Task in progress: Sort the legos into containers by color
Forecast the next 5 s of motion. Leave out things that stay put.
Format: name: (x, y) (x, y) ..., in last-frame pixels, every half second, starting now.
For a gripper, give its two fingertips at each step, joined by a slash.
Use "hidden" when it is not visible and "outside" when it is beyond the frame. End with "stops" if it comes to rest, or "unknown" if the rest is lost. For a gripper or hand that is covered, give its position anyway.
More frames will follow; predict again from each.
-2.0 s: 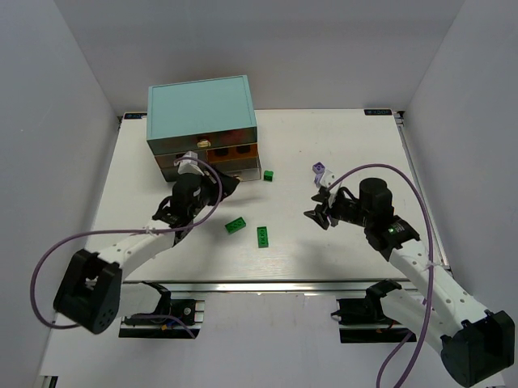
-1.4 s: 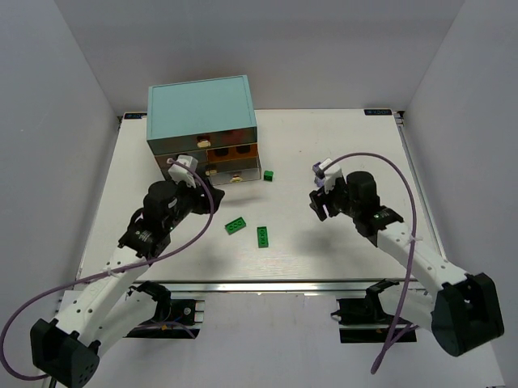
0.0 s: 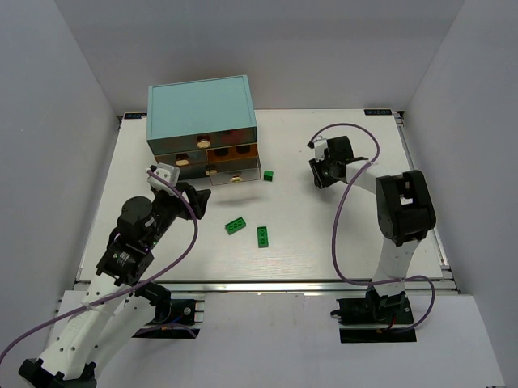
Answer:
purple lego brick: hidden (286, 164) (247, 152) (244, 169) (243, 172) stops
purple lego brick: hidden hidden hidden hidden (319, 168) (319, 168) hidden hidden (272, 153) hidden (239, 159)
robot's right gripper: (316, 183)/(322, 181) (289, 168)/(293, 162) (247, 156)/(250, 149) (242, 159)/(249, 147) (295, 151)/(301, 148) (313, 172)/(332, 164) (311, 172)/(325, 164) (313, 172)/(319, 167) (261, 157)/(265, 149) (238, 162)/(246, 150) (245, 162)/(245, 162)

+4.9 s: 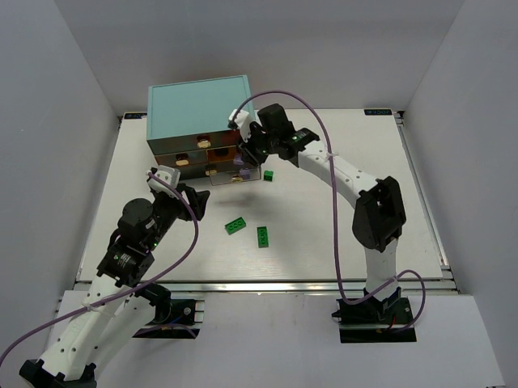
small clear drawer with gold handle: (235, 171) (235, 171) (234, 166) (233, 160) (232, 154) stops
robot's left gripper: (186, 184)/(208, 190) (185, 183)/(208, 190) (185, 183)/(208, 190) (185, 183)/(208, 190) (186, 183)/(208, 190) (203, 186)/(203, 186) (213, 196)/(222, 193) (204, 201)/(212, 192) (209, 183)/(218, 170) (212, 177)/(216, 169) (210, 174)/(212, 168)
robot's right gripper: (242, 160)/(245, 155) (253, 192)/(253, 192) (249, 179)/(249, 179) (243, 165)/(243, 165) (243, 158)/(243, 158) (278, 174)/(282, 167) (317, 173)/(317, 173) (317, 183)/(319, 179) (318, 182)/(320, 178) (318, 182)/(320, 178) (318, 185)/(319, 182)

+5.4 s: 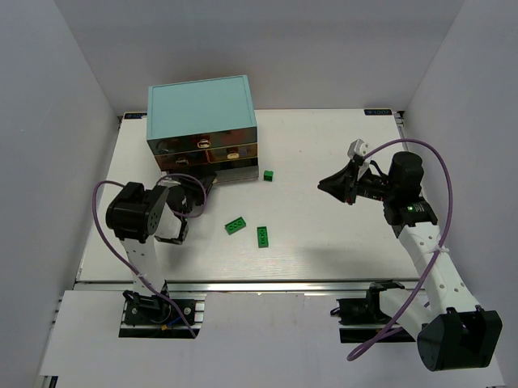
robot's left gripper: (211, 182)/(212, 177) (209, 202)/(212, 189) (203, 199)/(204, 197) (215, 199)/(226, 195) (228, 212)/(244, 220) (232, 209)/(244, 223) (230, 212)/(244, 227) (230, 217)/(243, 232) (229, 218)/(241, 232) (234, 221)/(239, 228) (229, 181)/(237, 187)
robot's right gripper: (318, 184)/(319, 182) (316, 188)/(319, 180) (310, 194)/(313, 187) (306, 198)/(309, 190) (307, 199)/(310, 192) (314, 194)/(314, 194) (331, 182)/(331, 182) (324, 190)/(331, 182) (322, 189)/(329, 181) (322, 188)/(328, 180) (323, 185)/(324, 183)

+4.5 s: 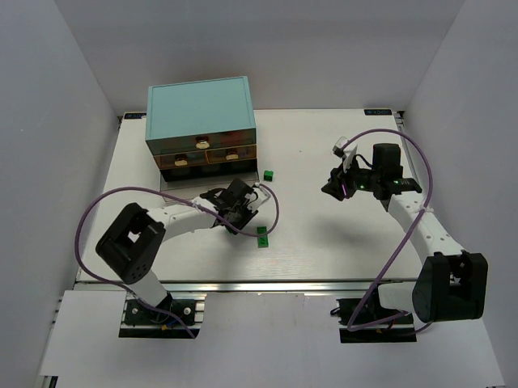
robot's left gripper: (233, 221)/(239, 227) (229, 179)/(237, 186) (219, 165)/(224, 172) (213, 156)/(220, 166) (211, 157)/(219, 165) (202, 173)/(224, 181) (193, 174)/(216, 180) (190, 173)/(214, 179) stops
robot's right gripper: (322, 188)/(328, 180) (323, 185)/(324, 183) (322, 183)/(323, 181) (320, 186)/(323, 180) (317, 189)/(322, 181) (299, 201)/(305, 185) (276, 187)/(282, 171) (270, 178)/(277, 162) (269, 175)/(273, 166) (272, 180)/(272, 179) (272, 190)/(277, 172)

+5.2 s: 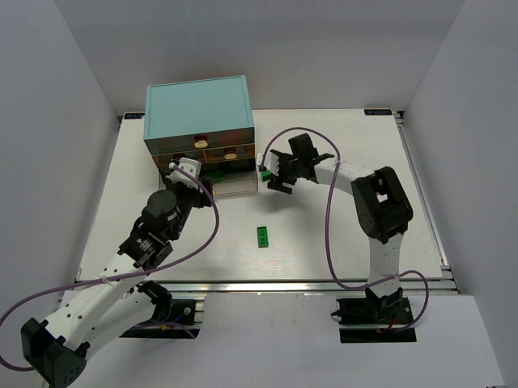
small green lego brick: (265, 175) (265, 175) (265, 175) hidden (264, 169) (238, 166) (249, 179) stops
robot's left gripper: (188, 171)/(212, 177) (188, 170)/(212, 177) (187, 170)/(211, 176) (186, 170)/(210, 177) (185, 170)/(209, 176) (184, 171)/(209, 178) (203, 177)/(217, 184) (254, 191)/(262, 197) (260, 234)/(280, 239) (253, 236)/(273, 238) (258, 236)/(267, 236)
robot's right gripper: (274, 188)/(275, 168) (270, 184)/(267, 163) (267, 182)/(263, 167) (270, 185)/(268, 179) (261, 171)/(261, 165) (241, 171)/(242, 163) (244, 174)/(247, 161) (301, 179)/(301, 178) (315, 190)/(331, 181) (319, 188)/(336, 179) (320, 188)/(337, 179)

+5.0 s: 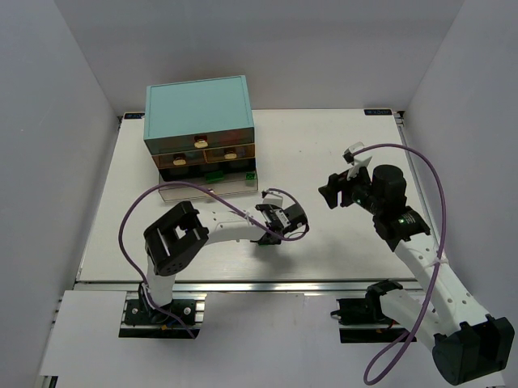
long green lego brick: hidden hidden hidden hidden (211, 177) (216, 187) (216, 187) hidden hidden hidden hidden
robot's left gripper: (256, 236)/(268, 237) (247, 222)/(256, 221) (222, 174)/(228, 168) (210, 172)/(212, 164) (205, 177)/(207, 164) (214, 163)/(215, 162) (227, 183)/(236, 183) (219, 190)/(230, 194) (219, 200)/(229, 205) (215, 189)/(225, 197) (209, 180)/(219, 189)
robot's right gripper: (320, 188)/(337, 179) (322, 188)/(339, 180) (326, 187)/(342, 180) (326, 187)/(343, 180) (326, 188)/(342, 181) (323, 194)/(332, 186) (317, 213)/(317, 213) (321, 210)/(321, 210) (323, 207)/(323, 207) stops

